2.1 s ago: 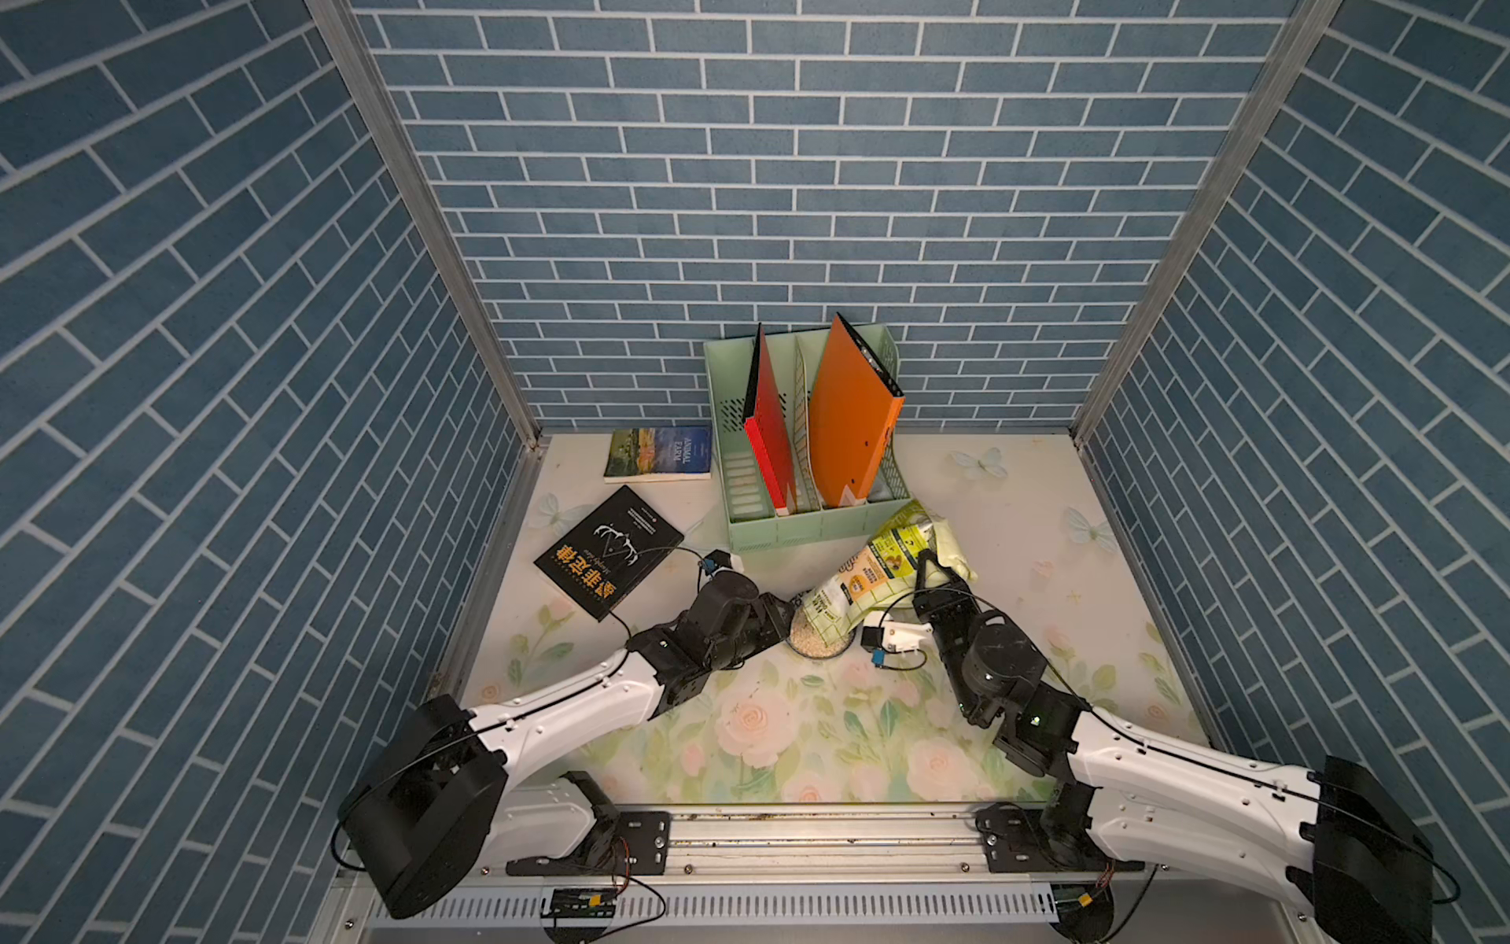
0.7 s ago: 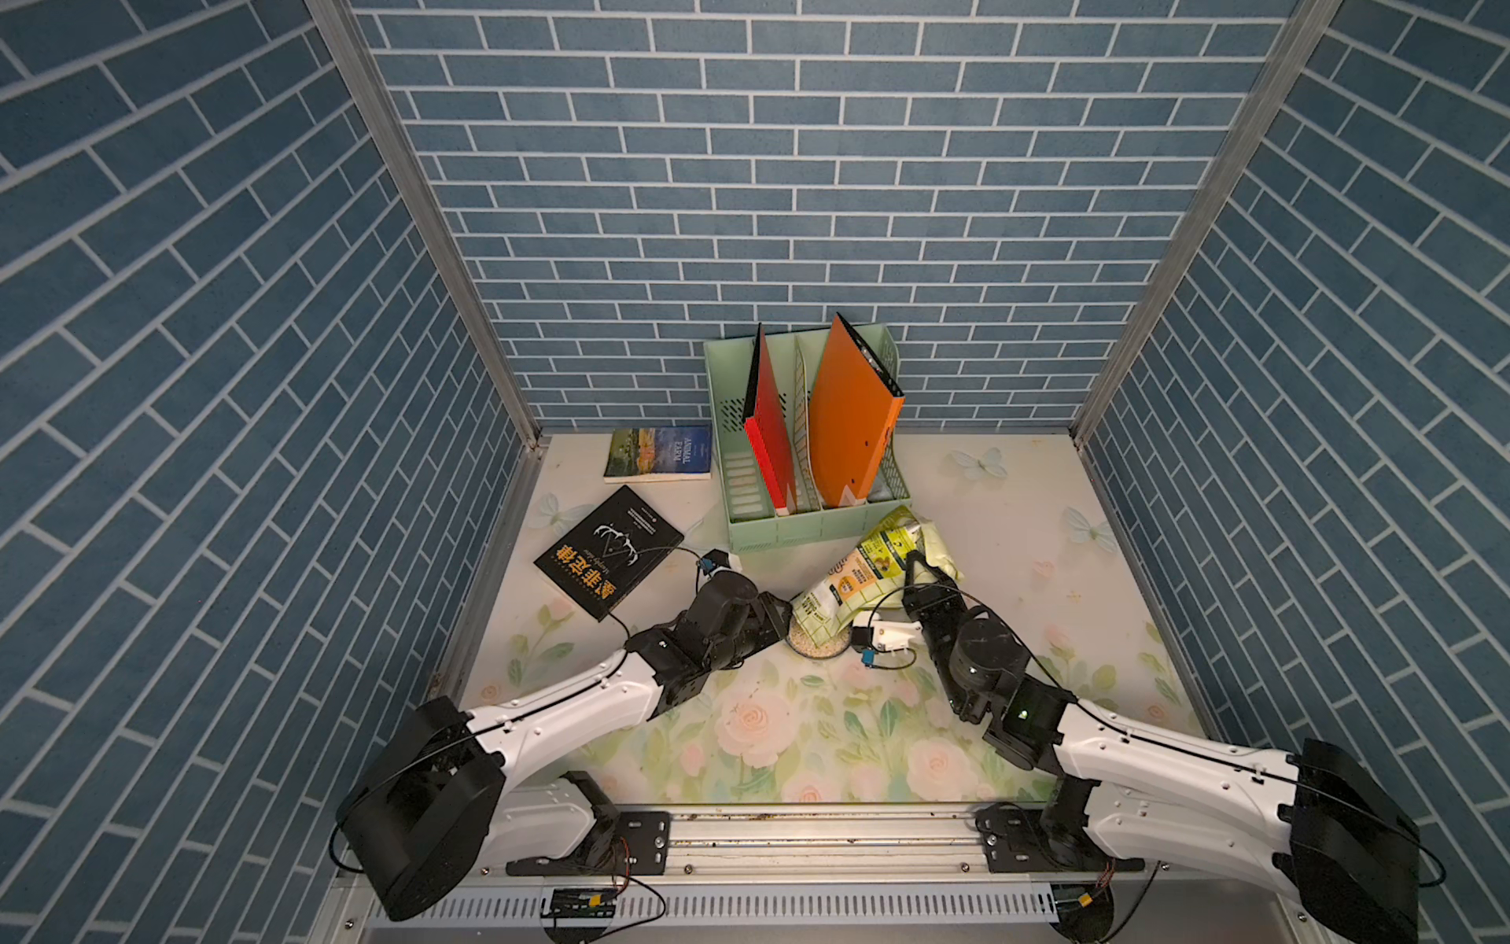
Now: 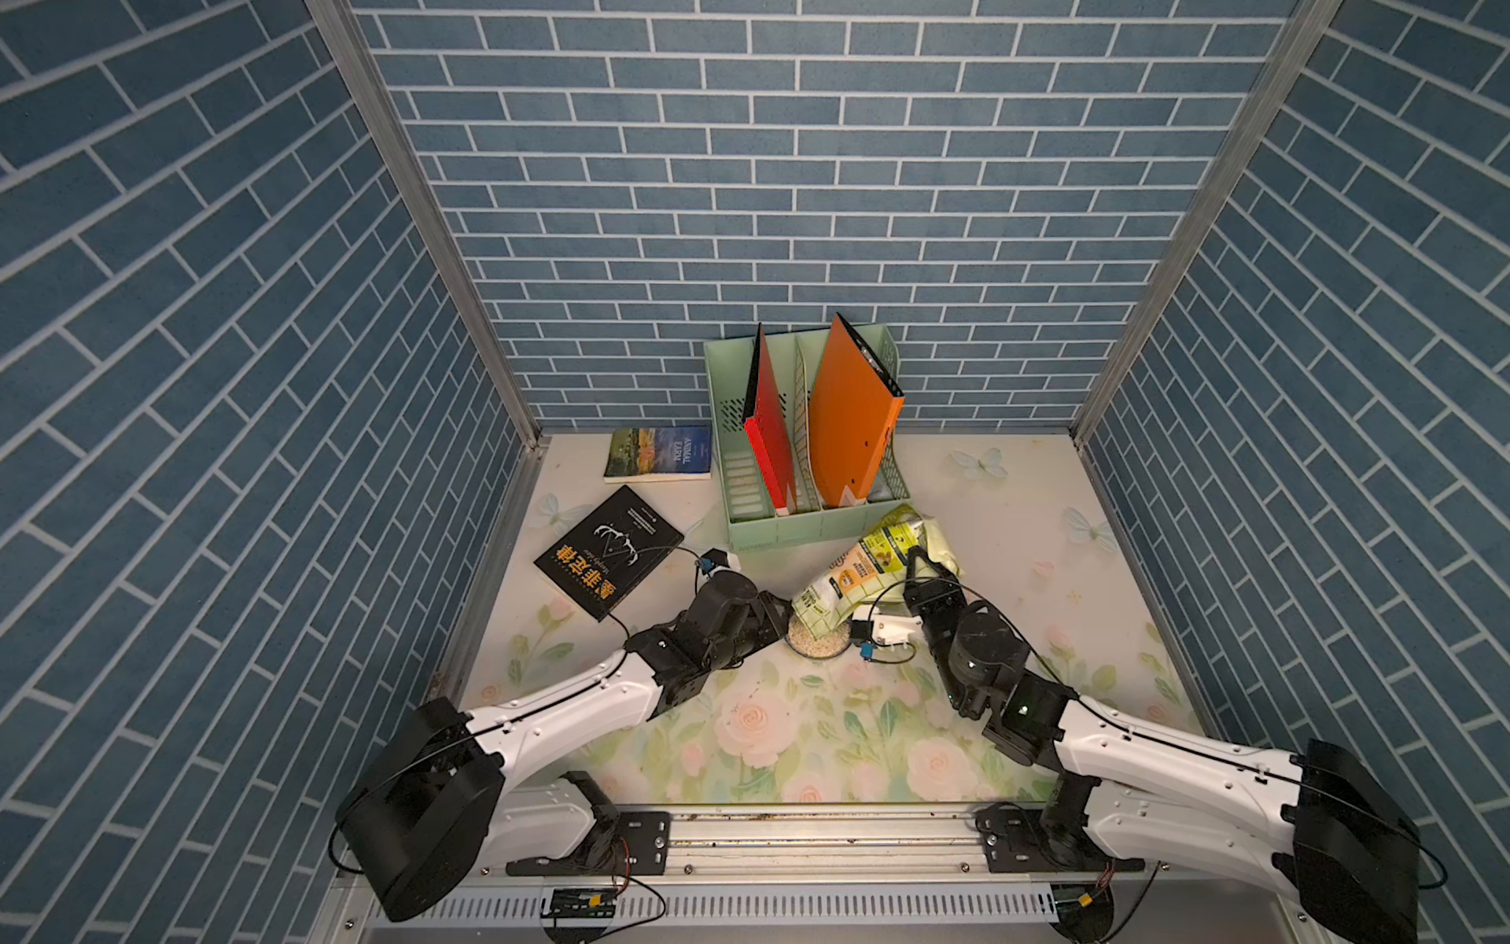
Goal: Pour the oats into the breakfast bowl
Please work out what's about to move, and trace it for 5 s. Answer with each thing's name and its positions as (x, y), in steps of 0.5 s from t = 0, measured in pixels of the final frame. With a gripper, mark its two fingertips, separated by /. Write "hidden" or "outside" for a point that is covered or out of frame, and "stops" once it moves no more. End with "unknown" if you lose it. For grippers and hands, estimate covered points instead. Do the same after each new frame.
green and yellow oats bag: (880, 573) (885, 571) (888, 571) (897, 573) (907, 578) (910, 574) (921, 559) (932, 545) (922, 564) (920, 573) (914, 575)
robot's left gripper: (770, 618)/(790, 607) (770, 618)/(790, 607) (770, 619)/(789, 608) (770, 619)/(789, 608) (766, 614)/(786, 603) (750, 589)/(771, 578) (740, 583)/(761, 572) (761, 579)/(779, 571) (781, 589)/(798, 581) (804, 589)/(822, 581) (817, 582)/(835, 575)
robot's right gripper: (918, 554)/(916, 548) (921, 554)/(918, 547) (925, 557)/(923, 550) (939, 566)/(940, 558) (953, 578)/(956, 569) (960, 575)/(965, 566) (970, 565)/(980, 558) (982, 574)/(994, 573) (961, 599)/(971, 599) (955, 612)/(966, 612) (936, 622)/(956, 622)

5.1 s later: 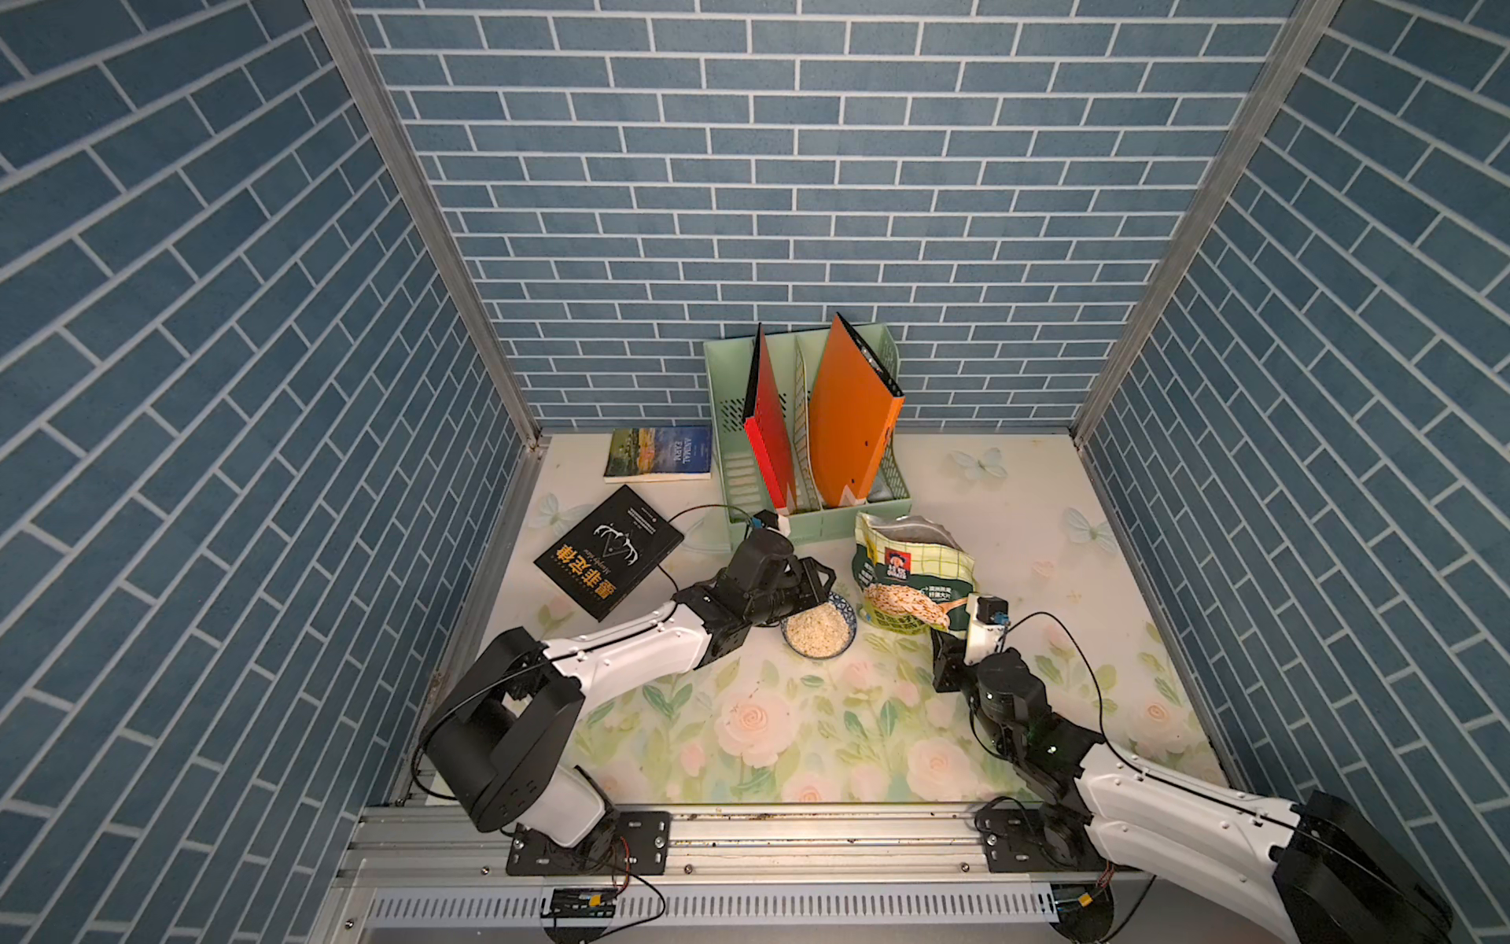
green and yellow oats bag: (913, 576) (915, 578) (918, 592) (915, 602) stops
robot's left gripper: (817, 583)/(835, 576) (819, 582)/(838, 575) (820, 583)/(839, 576) (821, 583)/(839, 576) (827, 586)/(845, 579) (836, 588)/(855, 583) (848, 595)/(867, 590) (851, 598)/(870, 594) (855, 604)/(875, 599) (871, 590)/(893, 585) (871, 590)/(893, 586)
robot's right gripper: (932, 625)/(953, 624) (924, 632)/(955, 630) (907, 637)/(957, 628) (904, 618)/(960, 607) (900, 595)/(958, 574) (897, 602)/(949, 569) (915, 594)/(973, 562) (920, 610)/(978, 578) (924, 610)/(961, 590) (934, 609)/(936, 608) (911, 596)/(929, 588)

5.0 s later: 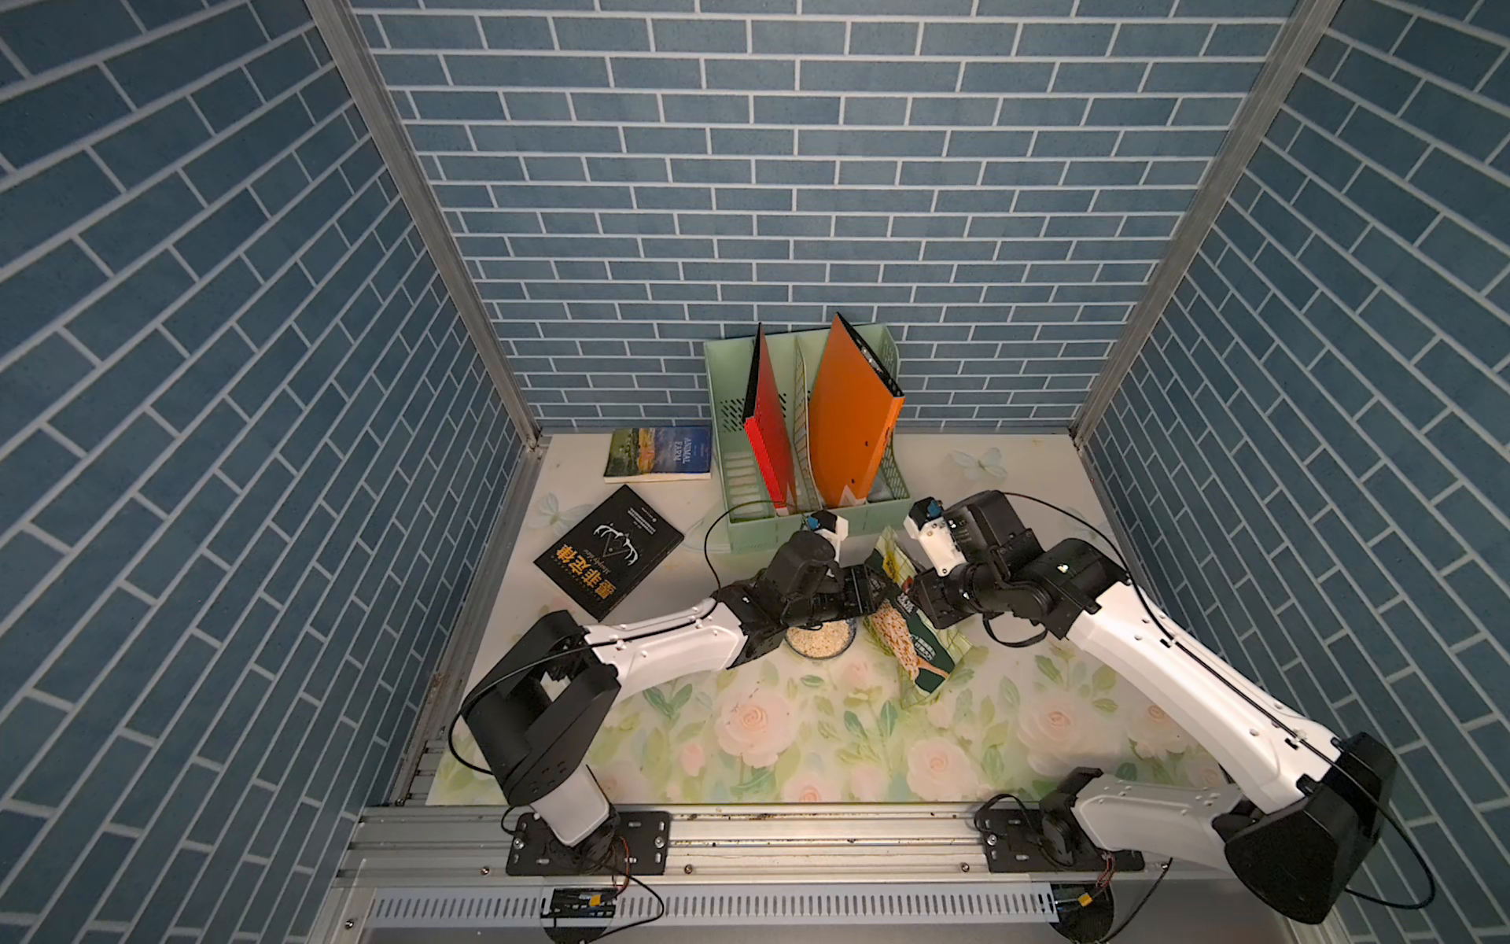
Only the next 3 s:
robot's left gripper: (871, 590)/(893, 586) (867, 592)/(889, 587) (864, 587)/(886, 582) (838, 571)/(871, 568) (693, 526)/(756, 513) (575, 564)/(634, 534) (558, 573)/(617, 548)
robot's right gripper: (911, 596)/(929, 588) (908, 574)/(917, 571) (894, 551)/(905, 546) (879, 537)/(908, 523) (967, 501)/(1030, 496) (1041, 528)/(1108, 550) (1018, 555)/(1083, 569)

